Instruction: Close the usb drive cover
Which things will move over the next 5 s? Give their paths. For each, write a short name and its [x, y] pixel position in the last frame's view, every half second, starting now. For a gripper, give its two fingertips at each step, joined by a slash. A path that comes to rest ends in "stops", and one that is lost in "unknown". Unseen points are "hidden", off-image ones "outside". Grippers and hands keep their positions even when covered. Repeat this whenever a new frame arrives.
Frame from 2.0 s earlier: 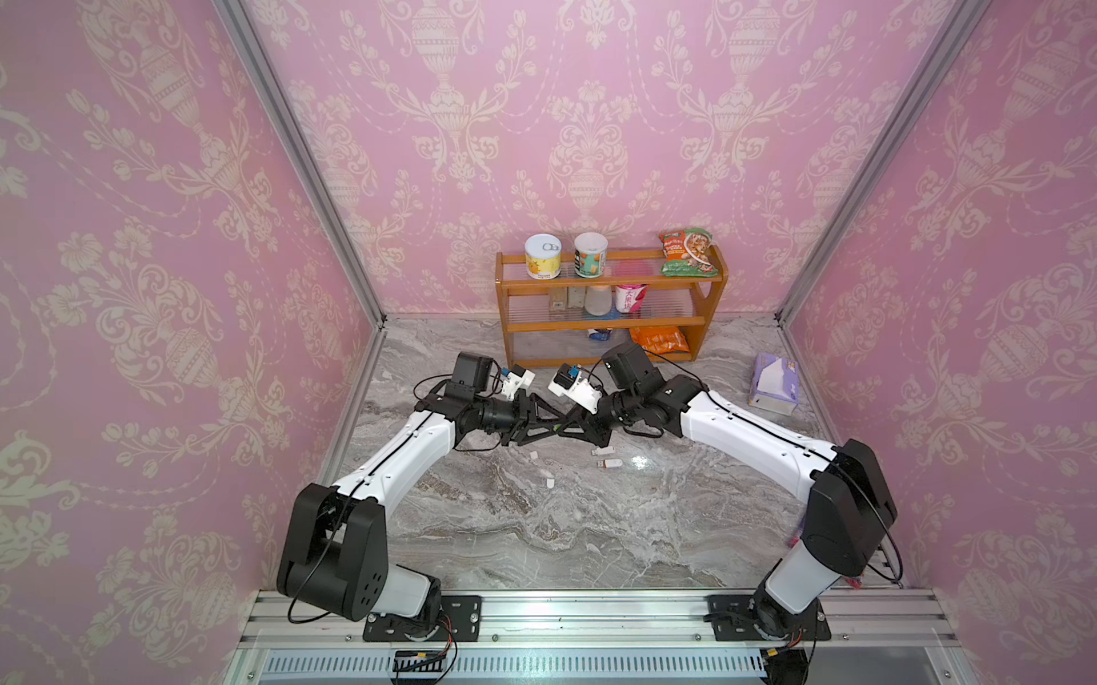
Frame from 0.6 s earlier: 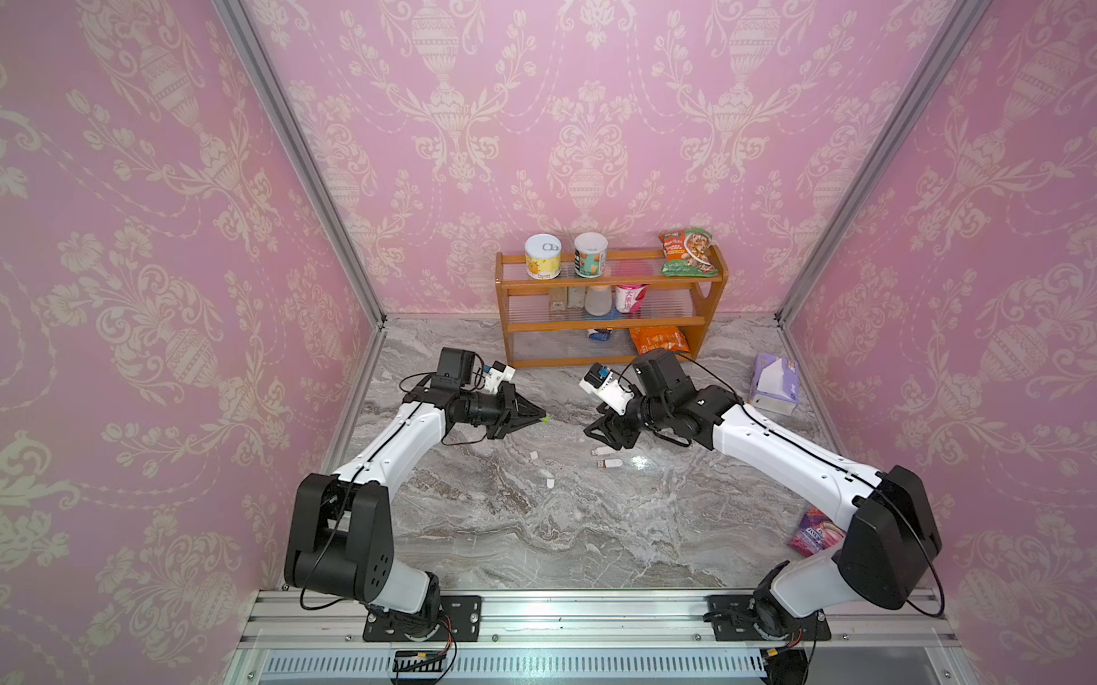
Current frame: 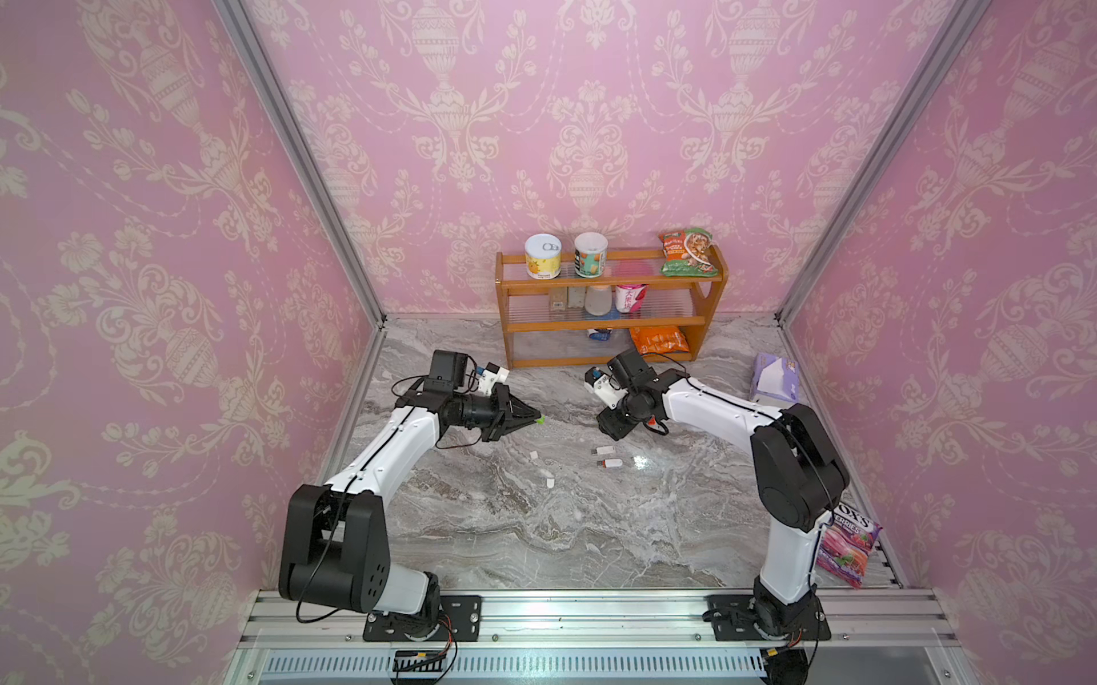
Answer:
small green USB cap: [540, 420] [536, 420] [535, 420] [535, 420] [535, 416] [536, 408] [536, 401] [543, 395] [552, 390] [552, 390] [554, 377]
robot's left gripper: [538, 417]/[540, 415] [536, 419]/[537, 417] [534, 419]/[535, 417] [534, 420]/[535, 417] [533, 419]/[535, 417] [532, 417]/[534, 415] [534, 401]/[535, 399] [543, 390]/[544, 389] [547, 390]/[549, 389] [550, 389]/[551, 387] [551, 377]/[552, 374]
robot's right gripper: [602, 429]/[617, 415] [601, 428]/[616, 414] [602, 429]/[614, 418] [604, 430]/[612, 422] [607, 428]/[609, 426] [599, 422]/[601, 420] [581, 420]/[583, 417] [568, 429]/[569, 427] [580, 417]/[582, 414] [591, 403]/[593, 400] [588, 397]/[589, 394]

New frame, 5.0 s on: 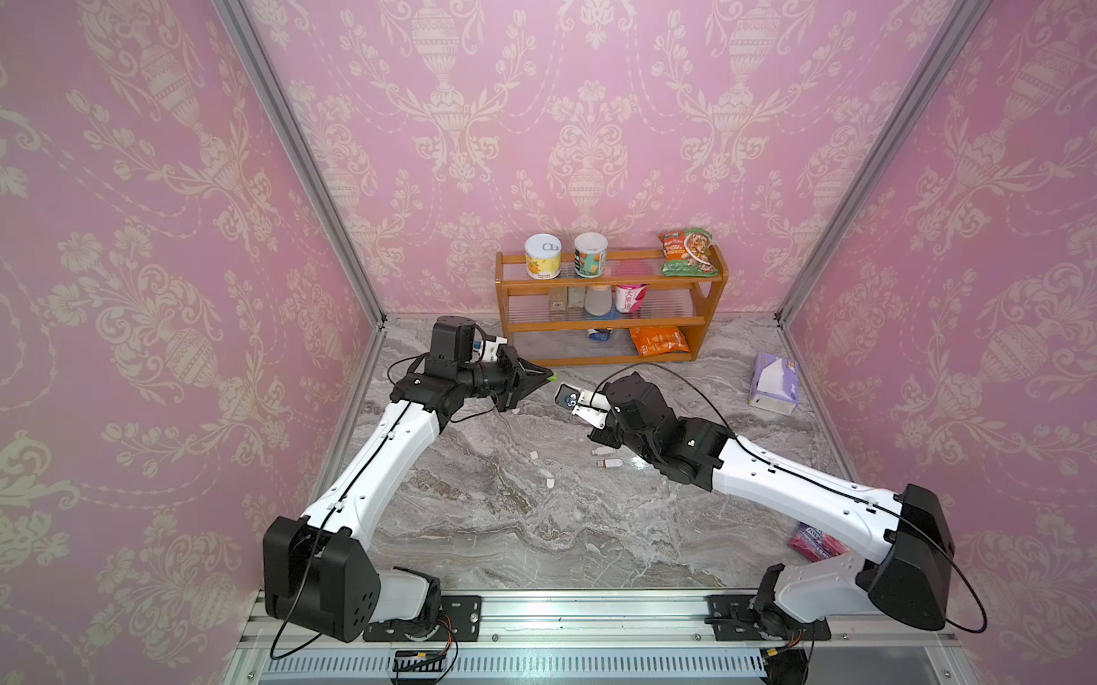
small green USB cap: [554, 377] hidden hidden [571, 406] [570, 405] [569, 404] [567, 403] [564, 402] [560, 400] [558, 394] [561, 383]
robot's left gripper: [551, 377]/[552, 374] [558, 383]/[559, 380] [565, 386]/[566, 383] [569, 407]/[570, 404] [569, 405]/[570, 402] [569, 406]/[570, 403] [568, 407]/[569, 404] [565, 405]/[566, 402] [562, 401]/[562, 398] [556, 395]/[557, 392] [562, 385]/[563, 382]
robot's right gripper: [588, 397]/[589, 394] [582, 386]/[583, 382] [585, 389]/[586, 386] [602, 405]/[604, 401] [592, 419]/[593, 416] [595, 417]/[596, 414] [593, 415]/[594, 411] [587, 409]/[588, 405] [582, 403]/[582, 399] [573, 396]/[574, 393] [579, 389]/[580, 387]

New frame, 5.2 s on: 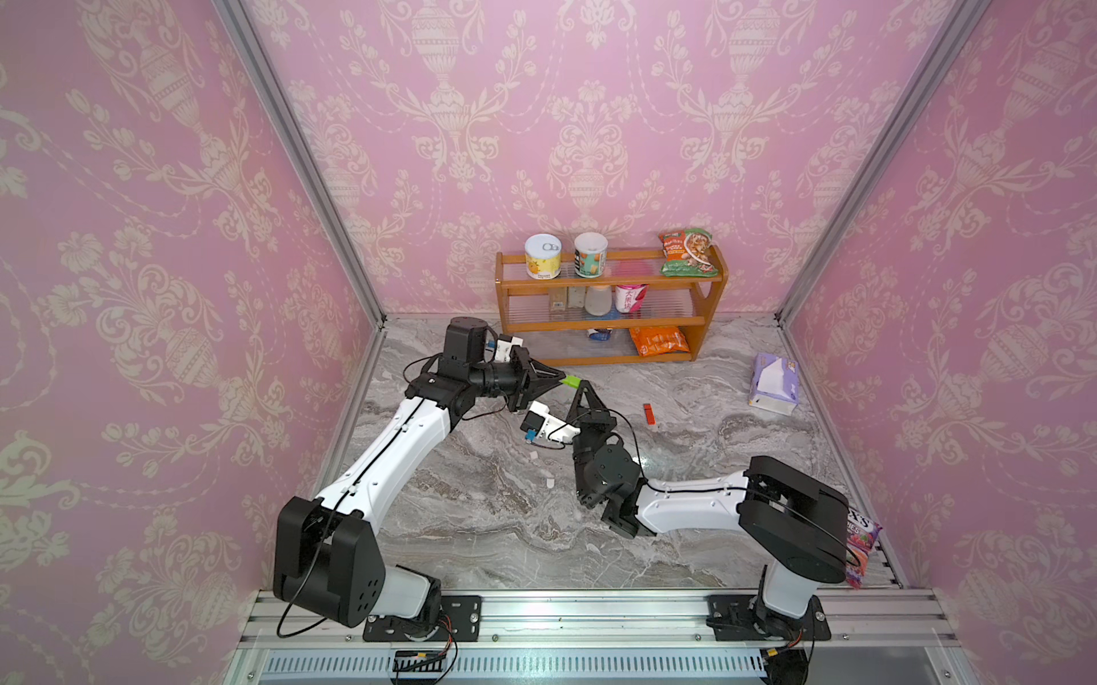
small green USB cap: [564, 378] [570, 387] [574, 393] [574, 389] [528, 354] [459, 383] [405, 414] [365, 425] hidden hidden hidden
green USB drive: [573, 382] [578, 391] [582, 398] [581, 395] [592, 399] hidden hidden [586, 409] [570, 408] stops
robot's left gripper: [565, 380]/[566, 377] [576, 385]/[577, 383] [575, 394]/[576, 392] [573, 391]/[575, 389] [532, 340]/[537, 332] [526, 332]/[528, 329] [469, 398]/[478, 382] [379, 412]/[398, 391] [367, 455]/[378, 436] [361, 454]/[369, 436] [366, 440]/[372, 424]
robot's right gripper: [582, 385]/[583, 383] [592, 391]/[594, 389] [589, 401]/[591, 398] [586, 397]/[588, 395] [599, 406]/[601, 403] [630, 400]/[633, 397] [611, 412]/[614, 410] [587, 415]/[589, 413] [571, 415]/[573, 412] stops

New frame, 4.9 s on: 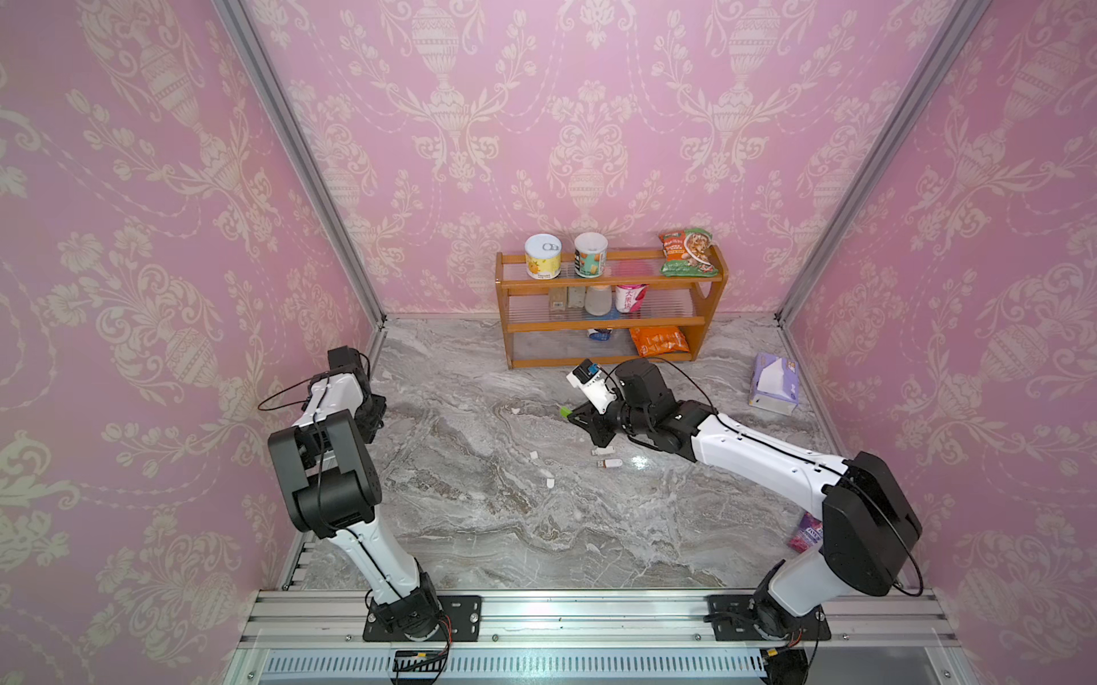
small green USB cap: hidden hidden hidden hidden hidden [404, 415] [454, 404] [474, 413] [489, 425] [495, 432] hidden
green USB drive: [566, 411] [567, 418] [567, 418] [570, 420] [572, 420] [575, 422] [580, 429] [590, 427] [601, 424] stops
robot's left gripper: [365, 440]/[372, 423] [365, 441]/[370, 426] [363, 430]/[368, 416] [366, 433]/[370, 421] [369, 433]/[372, 426] [402, 415]/[405, 408] [452, 401]/[457, 396] [493, 417]/[500, 415] [494, 428]/[502, 429] [489, 412]/[503, 411] [500, 444]/[504, 433]
robot's right gripper: [569, 417]/[572, 415] [571, 424]/[573, 422] [571, 423]/[573, 421] [572, 424]/[574, 421] [576, 424]/[578, 421] [577, 425]/[579, 423] [584, 435]/[587, 433] [593, 432]/[595, 430] [605, 430]/[608, 428] stops

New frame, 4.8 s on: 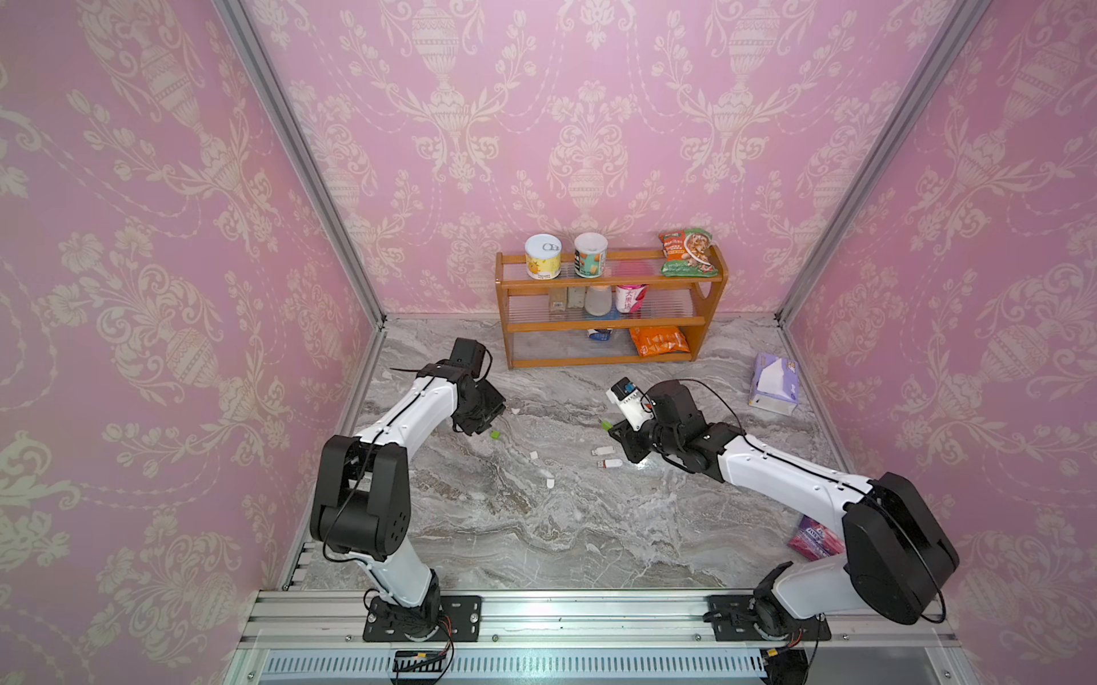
robot's left gripper: [491, 423]/[501, 413] [495, 445]/[497, 429] [501, 446]/[498, 428] [500, 443]/[495, 426] [492, 442]/[487, 425] [498, 440]/[493, 424] [501, 436]/[496, 421] [487, 434]/[482, 420] [483, 433]/[477, 419] [501, 415]/[496, 401] [499, 422]/[495, 409]

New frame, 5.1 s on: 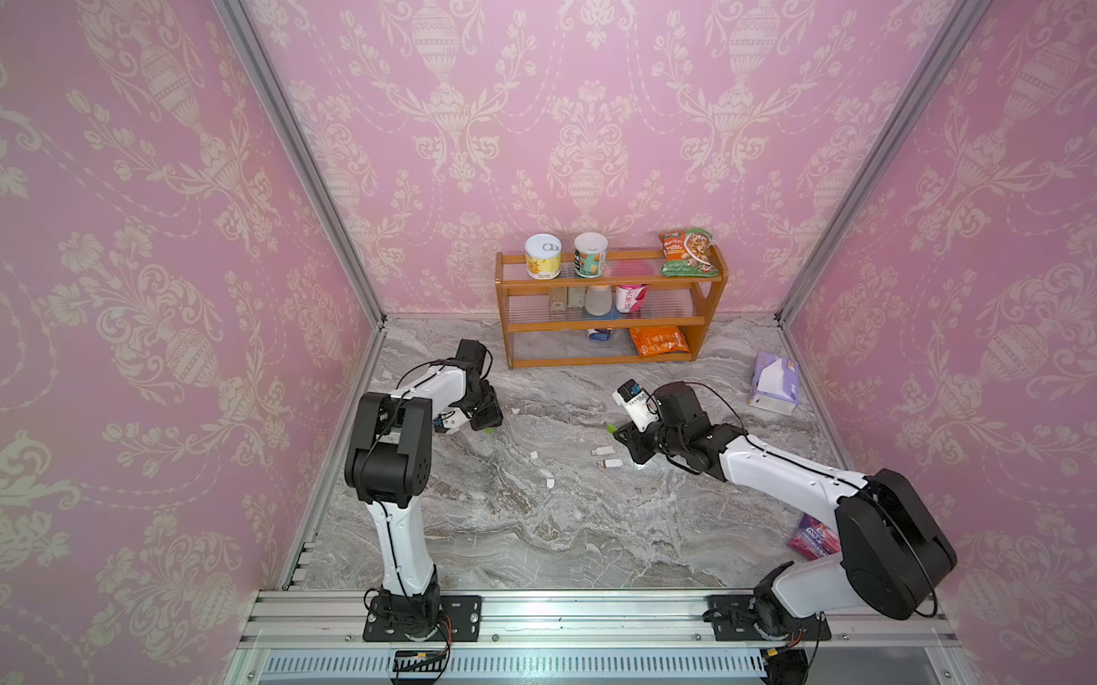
robot's left gripper: [499, 424]/[495, 411] [492, 433]/[488, 420] [481, 428]/[476, 417] [482, 432]/[478, 421] [465, 420]/[465, 408] [477, 425]/[477, 413] [479, 442]/[480, 430] [481, 448]/[483, 434] stops

